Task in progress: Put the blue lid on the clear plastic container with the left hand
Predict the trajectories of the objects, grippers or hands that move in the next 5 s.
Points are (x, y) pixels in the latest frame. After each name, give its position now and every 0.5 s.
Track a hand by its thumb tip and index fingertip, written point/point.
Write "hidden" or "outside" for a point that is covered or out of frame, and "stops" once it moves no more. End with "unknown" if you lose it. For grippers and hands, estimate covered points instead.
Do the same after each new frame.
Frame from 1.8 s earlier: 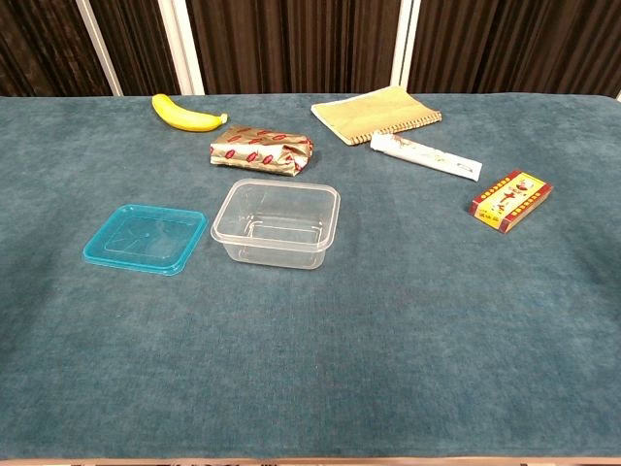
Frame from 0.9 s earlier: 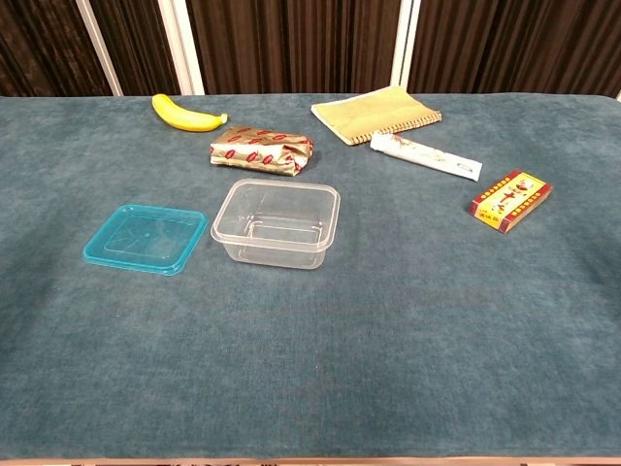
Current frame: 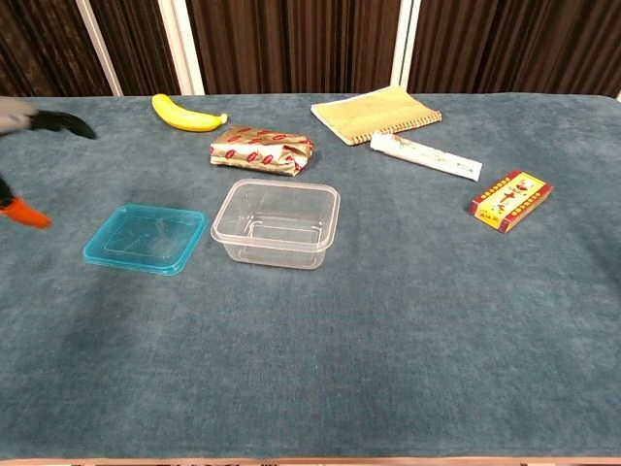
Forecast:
blue plastic lid: (146, 239) (146, 239) (146, 239) (146, 239) (147, 239) (147, 238) (147, 237) (142, 231) (152, 201) (207, 150) (258, 164)
left robot hand with orange thumb tip: (49, 223)/(95, 137) (82, 245)/(130, 163) (111, 263)/(160, 186) (121, 268)/(173, 194) (126, 272)/(181, 200) (127, 274)/(181, 205) (127, 273)/(173, 205) (126, 267)/(164, 199) (133, 236)/(172, 169) (188, 188)/(225, 117) (242, 203)/(274, 132)

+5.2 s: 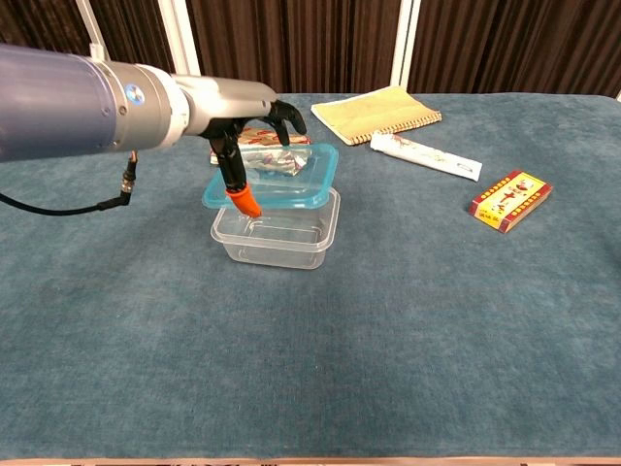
blue plastic lid: (272, 176) (278, 190) (277, 198) (276, 207) (276, 211) stops
left robot hand with orange thumb tip: (257, 215)/(286, 145) (265, 229)/(292, 159) (263, 236)/(292, 166) (262, 244)/(291, 175) (263, 247)/(291, 178) (263, 249)/(291, 179) (261, 249)/(290, 180) (259, 251)/(290, 177) (257, 251)/(292, 169) (254, 243)/(292, 161) (274, 171)/(283, 147)

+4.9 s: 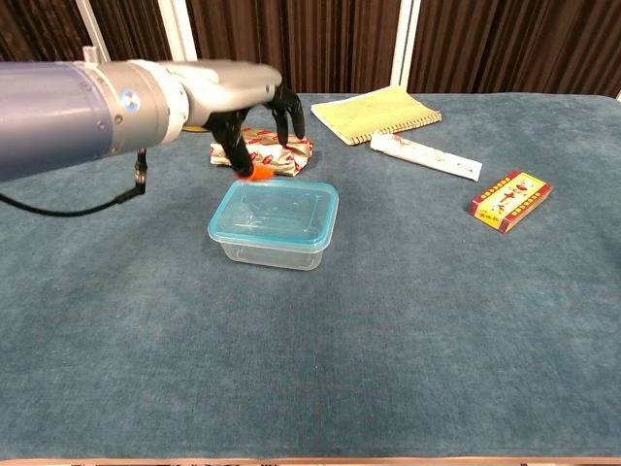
left robot hand with orange thumb tip: (272, 173)/(284, 145) (285, 163)/(278, 157) (298, 167)/(289, 163) (317, 177)/(308, 173) (316, 181)/(308, 178) (323, 190)/(315, 186) (324, 194)/(315, 190) (323, 197)/(315, 194) (320, 197)/(312, 194) (317, 187)/(308, 184) (295, 200)/(284, 197)

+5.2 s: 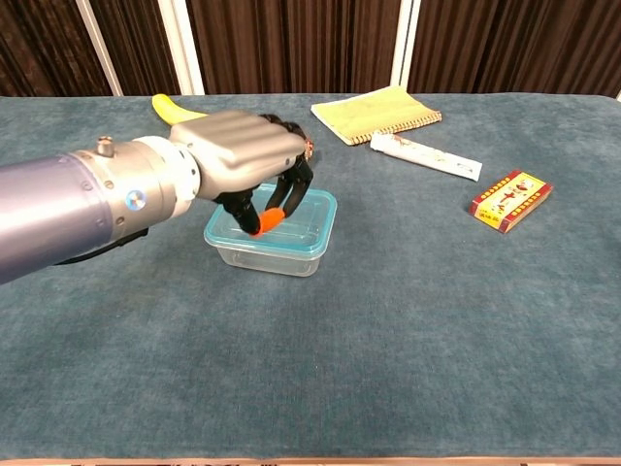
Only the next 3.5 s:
blue plastic lid: (272, 218) (272, 219) (272, 220) (277, 227) (278, 232) (273, 225) (270, 216) (270, 216)
left robot hand with orange thumb tip: (281, 213)/(269, 210) (288, 231)/(276, 228) (302, 239)/(289, 237) (306, 249)/(288, 246) (306, 253)/(286, 250) (297, 224)/(284, 216) (289, 180)/(287, 165) outside

